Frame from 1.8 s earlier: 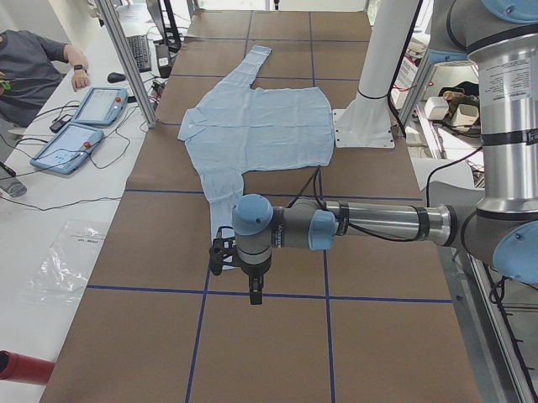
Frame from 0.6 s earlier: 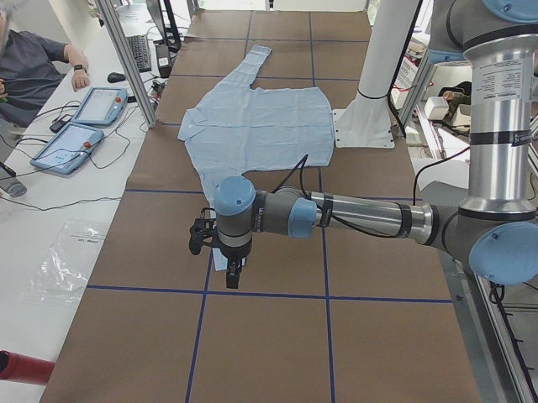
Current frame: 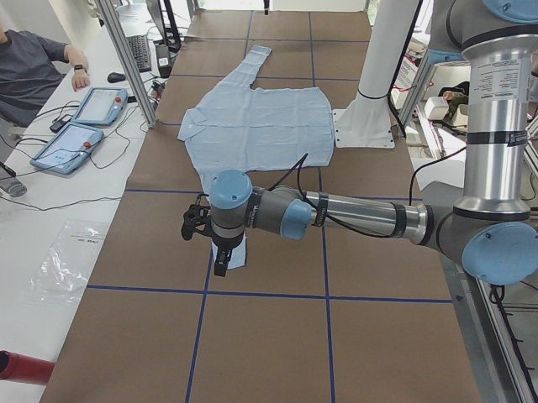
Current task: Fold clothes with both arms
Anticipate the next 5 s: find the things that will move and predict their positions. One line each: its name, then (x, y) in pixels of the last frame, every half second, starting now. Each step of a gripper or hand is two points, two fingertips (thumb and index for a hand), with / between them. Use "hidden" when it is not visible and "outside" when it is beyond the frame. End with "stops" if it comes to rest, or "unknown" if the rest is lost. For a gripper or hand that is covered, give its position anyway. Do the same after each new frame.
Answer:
hand on the left: outside outside (6, 42)/(10, 37) (8, 58)/(11, 59) (11, 75)/(12, 81) (9, 80)/(9, 88) (5, 76)/(5, 84) (4, 74)/(3, 82) (8, 75)/(6, 82) (12, 75)/(9, 82) outside
hand on the right: (72, 84)/(76, 91) (35, 51)/(32, 50) (9, 29)/(2, 23) (6, 29)/(1, 23) (4, 30)/(0, 23) (3, 29)/(0, 21) (3, 27)/(0, 18) stops
robot's right gripper: (267, 15)/(266, 9) (257, 33)/(255, 28) (257, 42)/(255, 36) (259, 46)/(258, 40) (261, 48)/(260, 43) (262, 49)/(261, 44) (262, 50)/(261, 46) (261, 49)/(261, 48) (259, 47)/(259, 47) (254, 45)/(254, 45) (242, 43)/(242, 43)

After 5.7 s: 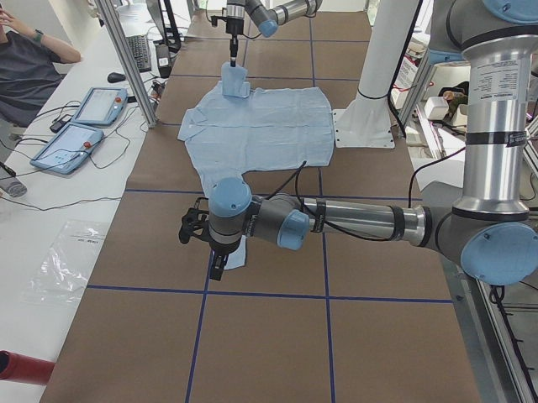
hand on the right: (2, 22)/(0, 13) (2, 22)/(0, 13) (2, 22)/(0, 14) (4, 17)/(2, 6) (9, 15)/(7, 5) (14, 13)/(12, 4) (15, 16)/(12, 7) (12, 25)/(5, 15) (8, 28)/(1, 20) (3, 28)/(0, 21) (3, 27)/(0, 21)
robot's left gripper: (218, 274)/(227, 245) (218, 276)/(227, 247) (218, 277)/(227, 248) (213, 281)/(222, 252) (208, 280)/(215, 251) (206, 272)/(209, 244) (218, 263)/(217, 237) (224, 271)/(223, 246) (232, 267)/(232, 244) (233, 268)/(234, 247) (231, 273)/(232, 254)
robot's right gripper: (233, 67)/(233, 67) (229, 97)/(229, 97) (231, 122)/(231, 122) (232, 136)/(230, 130) (231, 131)/(229, 121) (232, 94)/(230, 84) (234, 60)/(230, 51) (240, 45)/(236, 37) (242, 43)/(238, 35) stops

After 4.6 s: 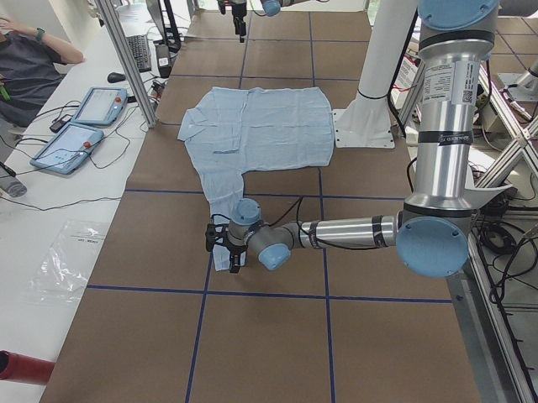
light blue shirt: (251, 141) (251, 141) (251, 141) (251, 141) (251, 141) (252, 139) (254, 136) (256, 133) stops
hand on the left: outside outside (9, 92)/(13, 100) (12, 99)/(15, 108) (16, 107)/(19, 118) (19, 111)/(24, 120) stops
robot's left gripper: (232, 269)/(233, 248) (231, 274)/(232, 255) (232, 274)/(233, 259) (231, 270)/(232, 259) (228, 259)/(229, 257) (227, 242)/(227, 241) (220, 204)/(220, 204) (214, 136)/(214, 136) (222, 92)/(222, 92) stops
robot's right gripper: (243, 43)/(238, 35) (245, 41)/(241, 33) (245, 41)/(241, 34) (246, 42)/(241, 34) (246, 43)/(241, 35) (247, 43)/(243, 35) (251, 43)/(247, 36) (257, 41)/(253, 34) stops

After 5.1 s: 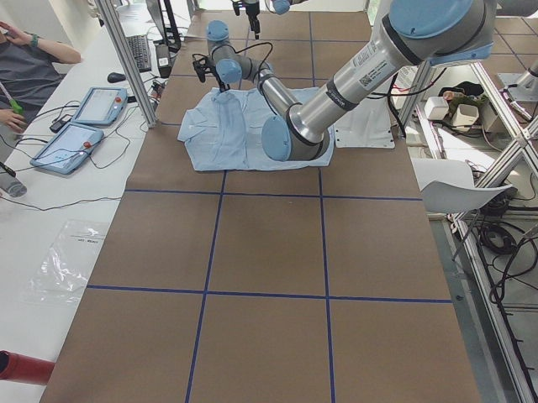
robot's left gripper: (223, 92)/(223, 92) (232, 98)/(232, 98) (241, 89)/(239, 85) (242, 92)/(237, 77) (243, 103)/(238, 87) (252, 118)/(249, 102) (262, 133)/(262, 116) (268, 144)/(269, 127) (273, 163)/(276, 145) (275, 168)/(277, 150) (276, 167)/(277, 148)
robot's right gripper: (258, 39)/(254, 31) (258, 39)/(254, 31) (257, 39)/(253, 31) (257, 39)/(253, 31) (257, 40)/(253, 33) (258, 50)/(257, 44) (266, 58)/(265, 51) (278, 68)/(277, 61) (291, 80)/(290, 72) (304, 90)/(304, 81) (309, 91)/(309, 82)

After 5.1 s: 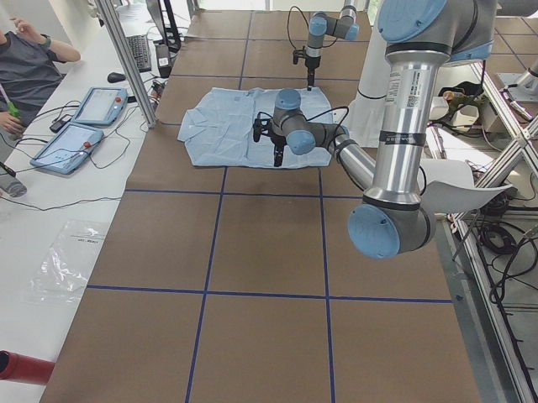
hand on the right: (16, 32)/(10, 19) (14, 30)/(7, 18) (12, 28)/(3, 17) (9, 28)/(1, 18) (7, 34)/(0, 22) (5, 35)/(0, 23) (5, 35)/(0, 24) (5, 35)/(0, 23) (6, 35)/(0, 22) stops
robot's left gripper: (276, 165)/(277, 147) (276, 163)/(277, 145) (276, 163)/(277, 144) (275, 162)/(277, 143) (275, 162)/(277, 143) (275, 162)/(277, 143) (275, 162)/(277, 144) (275, 162)/(277, 144) (276, 162)/(277, 144) (294, 161)/(291, 144) (311, 160)/(306, 144)

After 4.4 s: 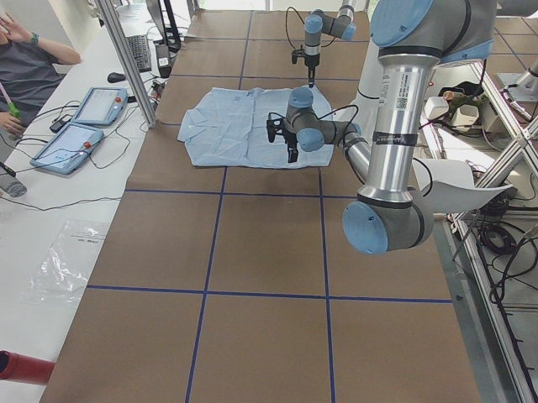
hand on the left: (19, 118)/(24, 128) (19, 118)/(24, 128) (19, 118)/(24, 128) (19, 118)/(24, 128) (19, 118)/(23, 127) (18, 118)/(23, 127) (17, 117)/(22, 126) (14, 115)/(18, 124) (11, 113)/(14, 122) (12, 109)/(16, 117) (14, 104)/(18, 112)
robot's left gripper: (291, 162)/(288, 144) (310, 160)/(305, 143) (315, 165)/(310, 150) (322, 168)/(317, 155) (323, 168)/(319, 157) (323, 168)/(320, 159) (324, 168)/(321, 160) (324, 167)/(321, 160) (323, 161)/(323, 161) (321, 155)/(321, 155) (310, 149)/(310, 149)
robot's right gripper: (311, 87)/(311, 87) (309, 86)/(309, 86) (308, 85)/(308, 85) (308, 85)/(308, 85) (308, 85)/(308, 85) (308, 85)/(308, 85) (308, 85)/(308, 85) (308, 85)/(308, 85) (307, 85)/(307, 85) (305, 84)/(305, 84) (297, 79)/(297, 79)

